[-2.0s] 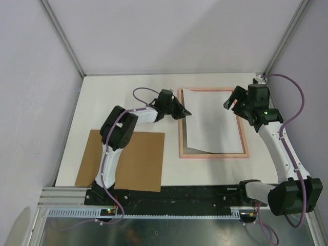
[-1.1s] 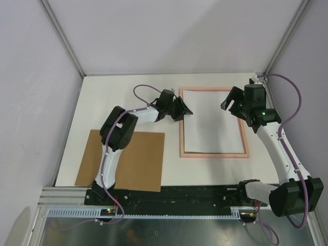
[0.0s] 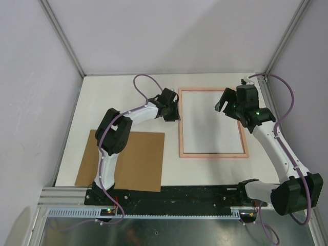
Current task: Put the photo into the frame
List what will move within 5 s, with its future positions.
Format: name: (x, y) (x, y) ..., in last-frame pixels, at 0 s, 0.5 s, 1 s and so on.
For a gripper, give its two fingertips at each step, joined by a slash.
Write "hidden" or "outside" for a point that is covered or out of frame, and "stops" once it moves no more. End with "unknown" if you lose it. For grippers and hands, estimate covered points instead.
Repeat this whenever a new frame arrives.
brown backing board: (122, 160) (122, 160) (122, 160) (122, 160) (123, 158) (126, 145) (135, 126) (139, 125) (140, 125) (139, 126) (137, 129)
robot's left gripper: (176, 120)/(180, 119) (181, 124)/(184, 124) (183, 124)/(187, 123) (117, 120)/(124, 113) (98, 153)/(103, 143) (104, 138)/(109, 129) (124, 113)/(133, 107) (103, 134)/(111, 124) (108, 136)/(115, 125) (108, 136)/(114, 126) (105, 133)/(112, 123)
robot's right gripper: (216, 106)/(230, 112) (206, 112)/(220, 116) (205, 114)/(219, 118) (180, 122)/(193, 123) (162, 139)/(175, 137) (161, 139)/(174, 137) (167, 129)/(180, 128) (161, 113)/(174, 110) (161, 111)/(172, 108) (158, 115)/(168, 113) (158, 120)/(167, 122)

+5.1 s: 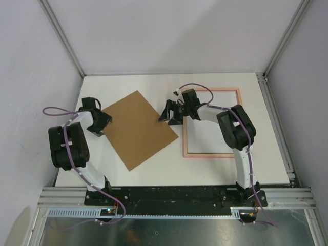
brown backing board: (136, 130) (133, 129) (141, 127) (155, 125) (164, 124) (176, 110) (175, 99) (170, 100) (167, 101) (166, 104) (150, 99)
robot's left gripper: (104, 133)/(111, 123) (101, 132)/(108, 122) (121, 131)/(129, 122) (130, 132)/(138, 124) (133, 128)/(142, 119) (135, 106)/(145, 98) (139, 101)/(146, 94) (143, 98)/(147, 92) (142, 97)/(142, 95) (142, 95)/(142, 95) (132, 93)/(132, 93)
robot's right gripper: (158, 121)/(167, 124) (155, 127)/(162, 132) (154, 128)/(161, 132) (166, 128)/(171, 131) (178, 126)/(178, 126) (192, 114)/(192, 114) (194, 104)/(194, 104) (192, 106)/(192, 106) (192, 105)/(192, 105) (191, 106)/(194, 111) (193, 96)/(207, 99)

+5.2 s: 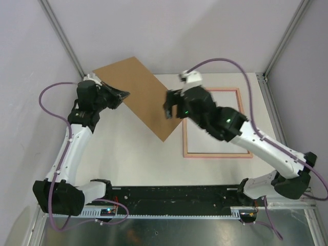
white photo sheet: (215, 122) (215, 122) (215, 122) (215, 122) (215, 122) (215, 122) (215, 122) (215, 122) (215, 122) (214, 123) (188, 129)
pink wooden picture frame: (215, 122) (215, 122) (215, 122) (215, 122) (215, 122) (215, 122) (215, 122) (215, 122) (215, 122) (214, 123) (188, 130)
brown backing board: (143, 96) (142, 96) (140, 96) (140, 96) (141, 97) (162, 86) (208, 72) (235, 78) (234, 80) (235, 81) (212, 90)
robot's left gripper: (128, 93)/(128, 93) (131, 90)/(131, 90) (130, 92)/(130, 92) (130, 92)/(130, 92) (129, 93)/(133, 88) (115, 73)/(127, 61) (131, 79)/(140, 72) (175, 113)/(184, 112) (179, 114)/(187, 114) (183, 117)/(185, 117) (158, 124)/(158, 124)
robot's right gripper: (165, 105)/(183, 101) (142, 130)/(155, 117) (148, 122)/(156, 112) (151, 117)/(155, 112) (155, 113)/(155, 113) (170, 107)/(170, 107) (222, 92)/(222, 92) (237, 99)/(237, 99) (238, 98)/(238, 98) (238, 99)/(238, 99) (222, 98)/(222, 98)

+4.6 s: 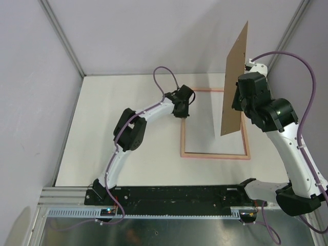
white photo sheet: (214, 123) (183, 131) (170, 134) (171, 134) (171, 134) (171, 134) (171, 134) (171, 134) (171, 134) hidden hidden
pink wooden picture frame: (214, 124) (183, 131) (170, 135) stops
brown backing board: (235, 81) (208, 91) (192, 100) (184, 113) (180, 120) (176, 124) (173, 127) (170, 128) (170, 129) (170, 132) (171, 134)
robot's left gripper: (183, 117)/(184, 117) (154, 125)/(154, 125) (138, 131)/(138, 131) (138, 131)/(140, 131) (136, 122)/(139, 121) (137, 126)/(137, 126) stops
robot's right gripper: (238, 99)/(238, 99) (219, 99)/(219, 99) (201, 109)/(201, 109) (201, 117)/(201, 117) (197, 124)/(197, 124) (193, 128)/(193, 128) (189, 131)/(189, 131) (187, 132)/(187, 132) (186, 134)/(186, 134) (188, 138)/(195, 142) (199, 136)/(209, 139)

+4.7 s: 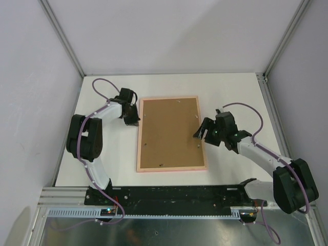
robot's right gripper: (194, 136)/(204, 140) (202, 141)/(208, 142) (204, 136)/(209, 137) (199, 137)/(204, 138) (198, 137)/(206, 138) (196, 144)/(207, 144) (199, 146)/(207, 147) (203, 147)/(204, 147) (201, 146)/(206, 147) (199, 145)/(205, 145) (200, 145)/(204, 145)

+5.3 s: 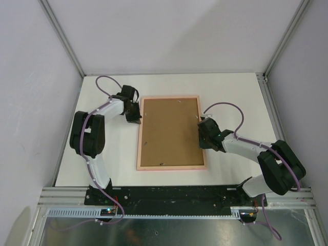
robot's left gripper: (140, 123)/(140, 123) (137, 131)/(144, 131) (137, 141)/(145, 140) (138, 141)/(147, 141) (139, 143)/(146, 144) (139, 142)/(144, 142) (139, 142)/(143, 142) (139, 142)/(141, 141) (139, 142)/(141, 141) (136, 139)/(138, 138) (135, 127)/(140, 125)
robot's right gripper: (200, 145)/(204, 145) (201, 144)/(205, 144) (201, 145)/(204, 144) (201, 145)/(204, 144) (200, 145)/(204, 144) (201, 144)/(204, 144) (201, 144)/(203, 144) (199, 144)/(204, 144) (196, 145)/(203, 144) (198, 142)/(199, 142) (198, 141)/(198, 141)

